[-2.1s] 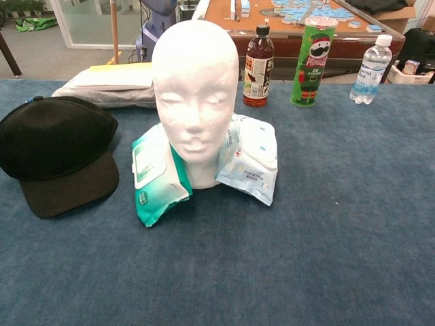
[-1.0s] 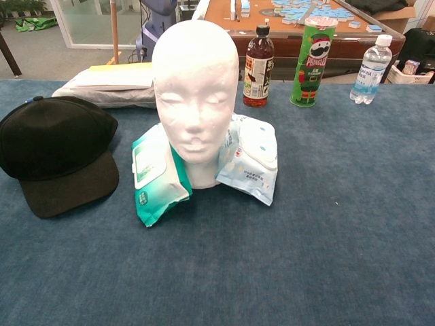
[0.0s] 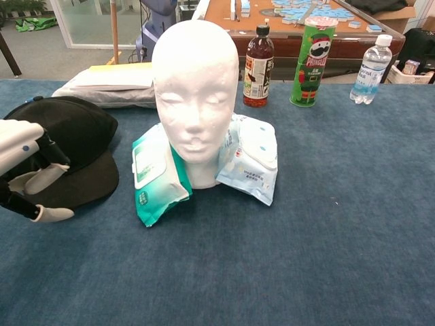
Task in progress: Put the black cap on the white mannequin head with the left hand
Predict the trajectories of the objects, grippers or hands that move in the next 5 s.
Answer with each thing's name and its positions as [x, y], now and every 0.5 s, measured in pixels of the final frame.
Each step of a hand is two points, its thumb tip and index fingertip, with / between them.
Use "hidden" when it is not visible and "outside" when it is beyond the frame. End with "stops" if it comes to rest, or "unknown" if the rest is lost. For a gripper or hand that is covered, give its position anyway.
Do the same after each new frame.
black baseball cap: [60, 153] [60, 153] [60, 153] [58, 153] [51, 146] [46, 139] [46, 138] [46, 138] [45, 137] [45, 134] [46, 126]
five-fingered robot hand: [73, 213]/[28, 190] [82, 213]/[49, 191] [85, 211]/[56, 190] [82, 211]/[55, 190] [62, 200]/[32, 179] [36, 196]/[3, 178] [31, 199]/[0, 181] [44, 204]/[17, 186] [46, 196]/[20, 178] [41, 184]/[20, 166] [34, 172]/[32, 149]

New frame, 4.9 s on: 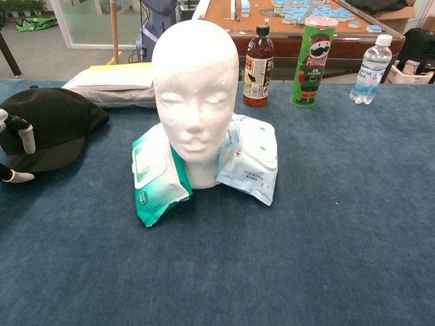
black baseball cap: [46, 128] [46, 118] [46, 115] [38, 109] [29, 102] [36, 78] [59, 50] [104, 37] [152, 29] [185, 25] [202, 36]
five-fingered robot hand: [33, 177]/[31, 151] [37, 156]/[37, 141] [37, 145]/[38, 137] [21, 114]/[20, 110] outside outside outside outside outside [224, 0]/[219, 0] [239, 30]/[236, 21]

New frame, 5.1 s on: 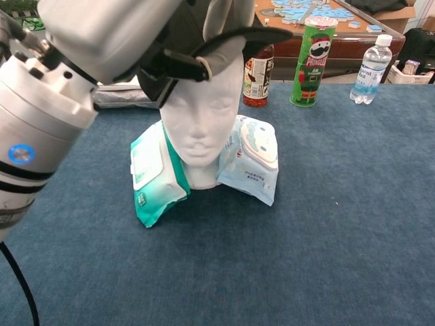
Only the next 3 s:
black baseball cap: [203, 40] [215, 68] [203, 77] [200, 79] stops
five-fingered robot hand: [243, 39]/[241, 29] [264, 104]/[264, 92] [240, 125]/[242, 111] [199, 156]/[246, 73] [138, 162]/[182, 69] [65, 147]/[94, 61] outside

